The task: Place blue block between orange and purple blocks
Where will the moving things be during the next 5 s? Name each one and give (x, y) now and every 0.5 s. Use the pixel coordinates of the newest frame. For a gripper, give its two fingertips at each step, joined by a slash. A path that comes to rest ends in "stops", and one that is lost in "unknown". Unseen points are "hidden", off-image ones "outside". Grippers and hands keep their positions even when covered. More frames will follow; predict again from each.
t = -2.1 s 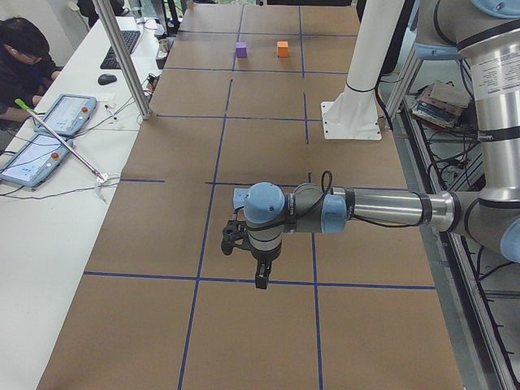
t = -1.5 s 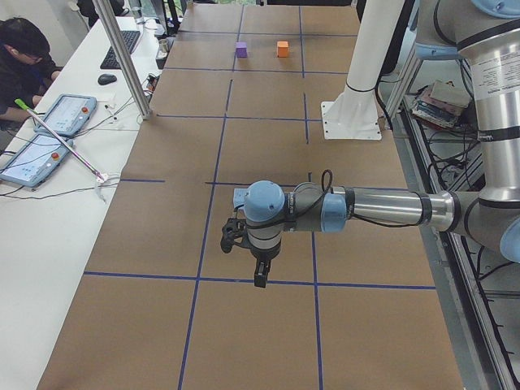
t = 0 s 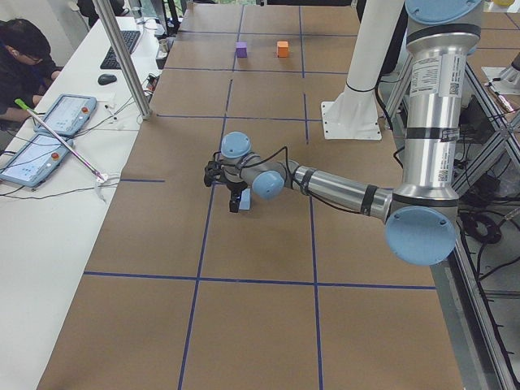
light blue block: (241, 199) (241, 199) (241, 199) (238, 176) (234, 147) (245, 125) (252, 112) (253, 114) stops
robot's left gripper: (236, 211)/(240, 190) (242, 204)/(244, 185) (243, 209)/(245, 192) (243, 202)/(244, 191) (236, 157)/(237, 148) (248, 126)/(249, 118) (255, 121)/(255, 113) (254, 122)/(255, 111) (245, 117)/(247, 105) (228, 144)/(236, 131) (220, 208)/(231, 190)
robot's right gripper: (262, 11)/(259, 5) (263, 11)/(260, 5) (263, 11)/(260, 5) (263, 11)/(260, 5) (263, 11)/(260, 5) (263, 11)/(260, 5) (263, 12)/(260, 5) (264, 12)/(261, 5) (263, 11)/(260, 5) (259, 13)/(255, 7) (252, 28)/(250, 23)

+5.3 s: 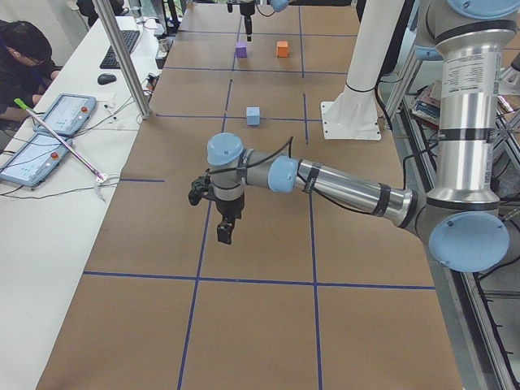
light blue block: (253, 116) (253, 116) (253, 116) (253, 116) (253, 116) (253, 116) (252, 113) (247, 106) (243, 99) (243, 68) (251, 48)
robot's left gripper: (228, 244)/(238, 221) (246, 269)/(253, 241) stops
robot's right gripper: (250, 45)/(248, 39) (255, 75)/(255, 68) (252, 105)/(253, 95) (253, 115)/(253, 104) (254, 120)/(255, 108) (255, 122)/(255, 110) (255, 123)/(255, 112) (255, 123)/(255, 115) (246, 112)/(246, 105) (244, 76)/(243, 70) (254, 53)/(253, 48)

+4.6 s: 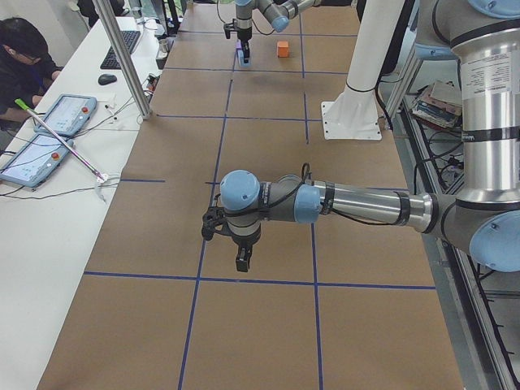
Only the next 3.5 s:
light blue block: (244, 58) (254, 45) (257, 46) (260, 49) (262, 52) stops
robot's right gripper: (247, 66)/(245, 60) (257, 51)/(255, 47) (261, 51)/(261, 46) (263, 55)/(263, 50) (262, 52)/(261, 45) (256, 35)/(255, 28) (262, 12)/(260, 6) (269, 8)/(268, 2)

